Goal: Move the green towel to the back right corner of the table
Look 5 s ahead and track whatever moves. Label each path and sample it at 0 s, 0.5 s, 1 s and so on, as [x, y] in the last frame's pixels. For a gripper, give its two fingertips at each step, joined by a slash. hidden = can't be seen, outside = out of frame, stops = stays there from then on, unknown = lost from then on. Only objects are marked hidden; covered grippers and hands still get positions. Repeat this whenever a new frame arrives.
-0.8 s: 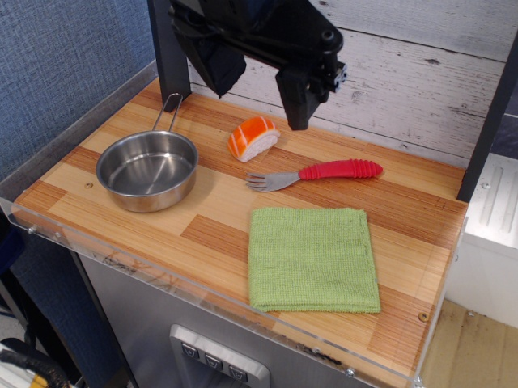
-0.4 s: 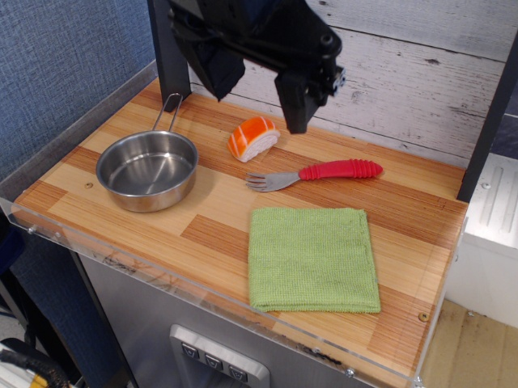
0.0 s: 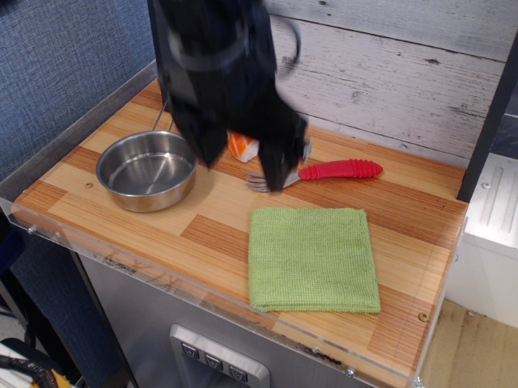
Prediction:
green towel: [312, 259] [312, 259] [312, 259] [326, 248] [349, 229] [372, 210] [387, 199] [389, 201] stops
red-handled fork: [314, 174] [314, 174] [314, 174] [315, 172] [317, 170] [323, 165] [338, 154] [340, 153] stops
black robot gripper: [209, 167]/[275, 190] [239, 210]/[298, 233] [273, 236]/[326, 264] [300, 235]/[350, 264] [323, 216]/[373, 244] [346, 198]/[396, 224] [362, 184]/[413, 208] [364, 178]/[417, 201] [367, 171]/[421, 194] [363, 132]/[424, 154] [367, 90]/[435, 111]

